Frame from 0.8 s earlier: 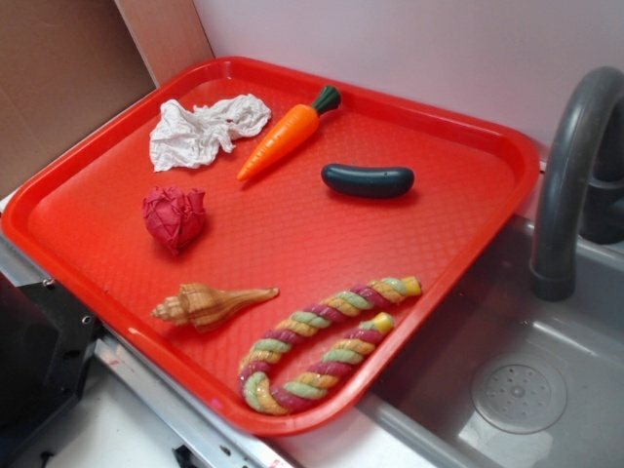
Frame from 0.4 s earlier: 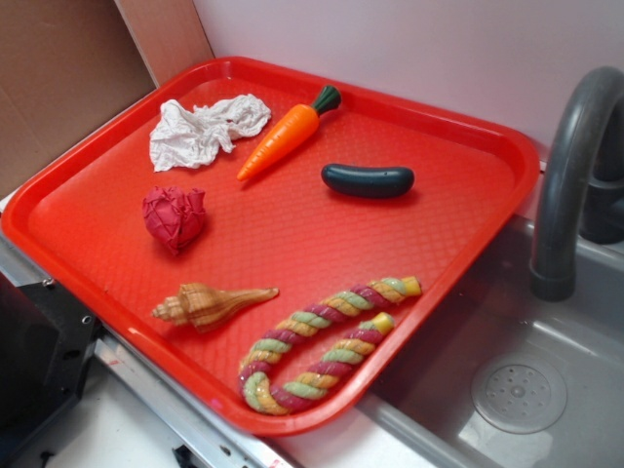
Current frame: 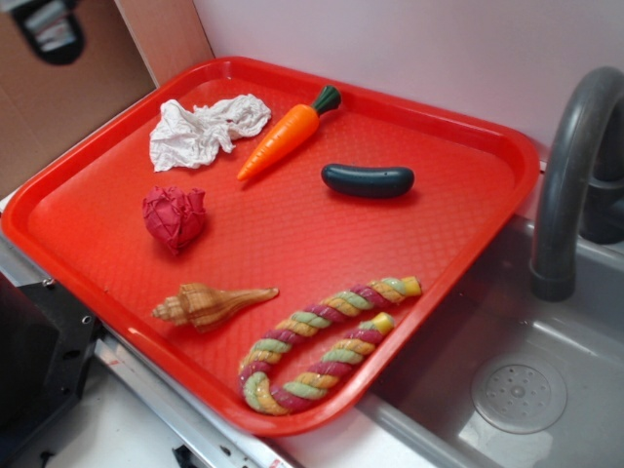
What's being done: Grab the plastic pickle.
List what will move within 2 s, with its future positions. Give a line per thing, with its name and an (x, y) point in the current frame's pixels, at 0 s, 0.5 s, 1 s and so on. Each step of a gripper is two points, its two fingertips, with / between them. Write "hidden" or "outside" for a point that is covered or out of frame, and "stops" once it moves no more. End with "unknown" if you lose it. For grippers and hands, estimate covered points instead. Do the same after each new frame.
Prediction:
robot's right gripper: outside/(86, 37) (254, 11)/(264, 69) (347, 86)/(336, 148) (366, 135)/(351, 192) (371, 165)/(358, 211)

